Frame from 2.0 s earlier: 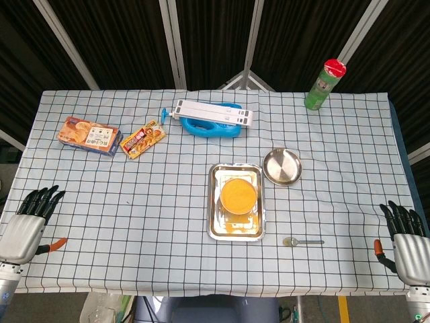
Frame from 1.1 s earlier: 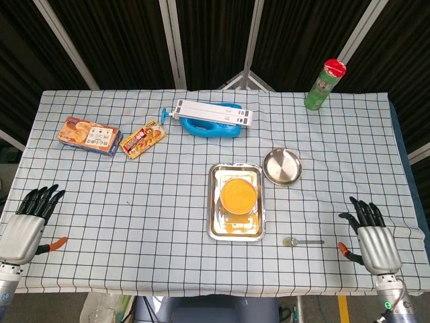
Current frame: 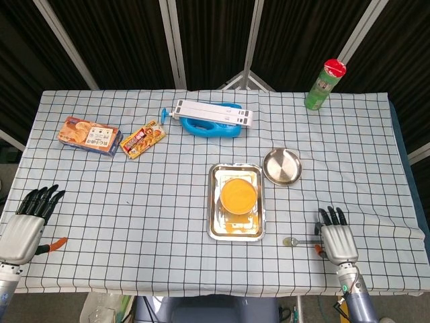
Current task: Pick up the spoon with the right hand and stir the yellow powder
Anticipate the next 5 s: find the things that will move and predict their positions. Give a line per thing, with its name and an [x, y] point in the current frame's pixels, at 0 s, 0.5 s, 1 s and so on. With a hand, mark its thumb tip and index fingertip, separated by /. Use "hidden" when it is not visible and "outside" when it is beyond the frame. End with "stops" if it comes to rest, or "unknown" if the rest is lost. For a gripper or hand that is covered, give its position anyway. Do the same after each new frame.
metal spoon: [301, 242] [301, 241] [301, 241] [301, 241] [300, 241] [301, 241] [299, 235] [296, 216] [276, 202] [261, 195] [257, 195]
right robot hand: [316, 246]/[316, 234] [316, 244]/[316, 235] [317, 242]/[317, 237] [314, 243]/[315, 237] [311, 244]/[312, 239] [311, 243]/[312, 238] [310, 237]/[311, 232] [308, 219]/[308, 213] [288, 204]/[288, 199] [272, 198]/[273, 193] [268, 196]/[268, 189]

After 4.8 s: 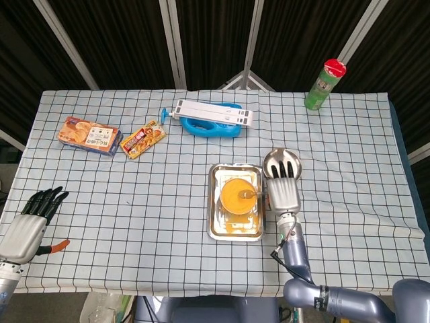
robot's right hand: [272, 179] [270, 181] [272, 183] [276, 188] [276, 195] [274, 190] [268, 194] stops

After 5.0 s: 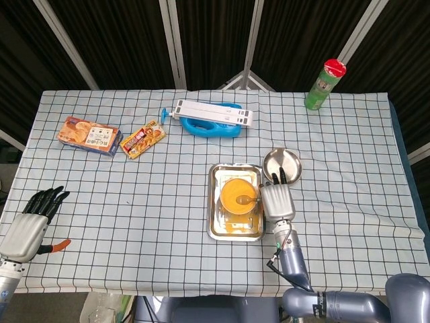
metal spoon: [256, 200] [255, 198] [255, 197] [254, 194] [253, 192] [251, 192] [247, 199] [250, 196] [254, 194] [250, 196] [247, 197]
right robot hand: [264, 203]/[263, 193] [264, 202]/[262, 192] [263, 201]/[261, 191] [261, 200]/[258, 190] [256, 200]/[253, 189] [254, 200]/[251, 190] [251, 205]/[247, 195] [253, 202]/[249, 192] [257, 201]/[254, 189] [253, 203]/[248, 192] [249, 204]/[244, 195]

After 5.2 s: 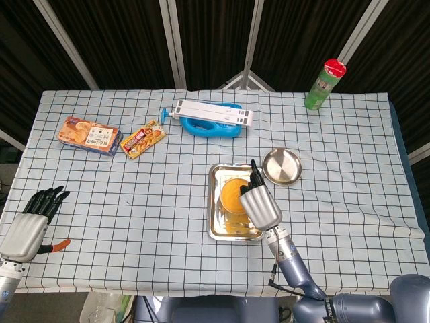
metal spoon: [247, 196] [245, 202] [254, 195] [249, 200] [251, 199] [252, 197] [254, 195] [251, 199] [251, 195] [256, 191] [279, 175]
right robot hand: [250, 203]/[245, 194] [247, 209]/[243, 199] [257, 202]/[253, 191] [252, 206]/[248, 196] [254, 205]/[250, 194] [255, 203]/[251, 193] [257, 201]/[253, 190] [254, 205]/[250, 194] [254, 202]/[250, 192] [259, 197]/[256, 187] [280, 180]/[277, 171]

